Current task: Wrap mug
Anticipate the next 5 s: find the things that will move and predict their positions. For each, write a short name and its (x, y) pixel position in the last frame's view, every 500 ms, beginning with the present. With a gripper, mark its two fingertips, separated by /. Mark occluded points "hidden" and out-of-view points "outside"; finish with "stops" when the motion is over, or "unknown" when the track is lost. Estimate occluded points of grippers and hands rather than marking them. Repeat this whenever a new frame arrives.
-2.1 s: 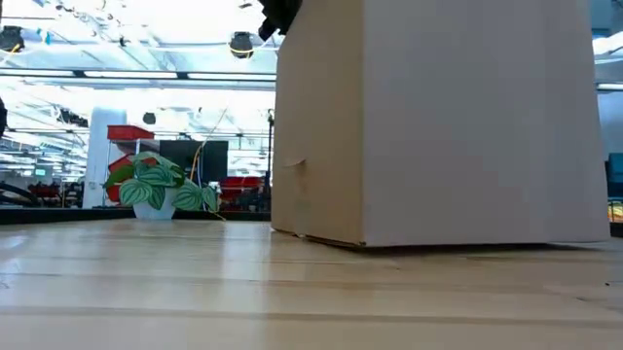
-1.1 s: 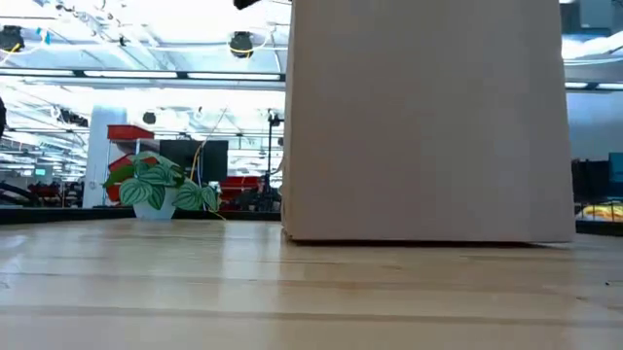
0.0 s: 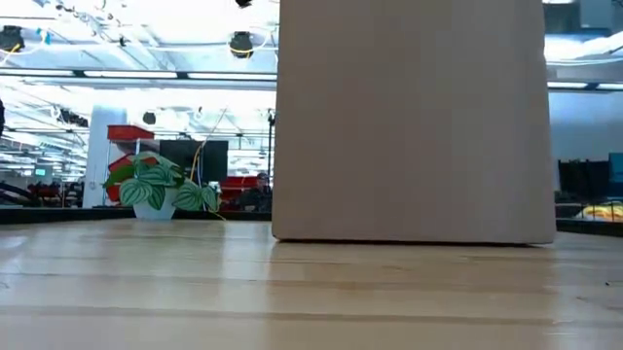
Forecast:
cardboard box: (413, 115) (413, 115) (412, 115) (409, 115) (409, 115) (402, 115) stops

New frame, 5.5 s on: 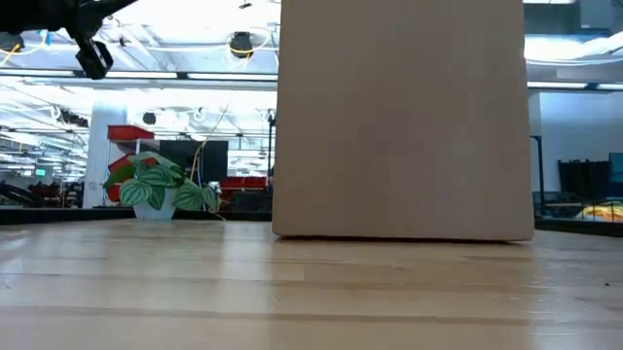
left gripper: (139, 0)/(139, 0) (147, 16)/(147, 18) (166, 50)/(166, 56) (176, 79)/(176, 84) (179, 106)/(179, 110) (178, 106)/(178, 111) (171, 83)/(171, 87) stops
right gripper: outside outside outside (519, 63)/(519, 67) (508, 85)/(508, 90) (512, 80)/(512, 85) (532, 55)/(532, 59) (545, 46)/(546, 50) (532, 54)/(533, 59) stops

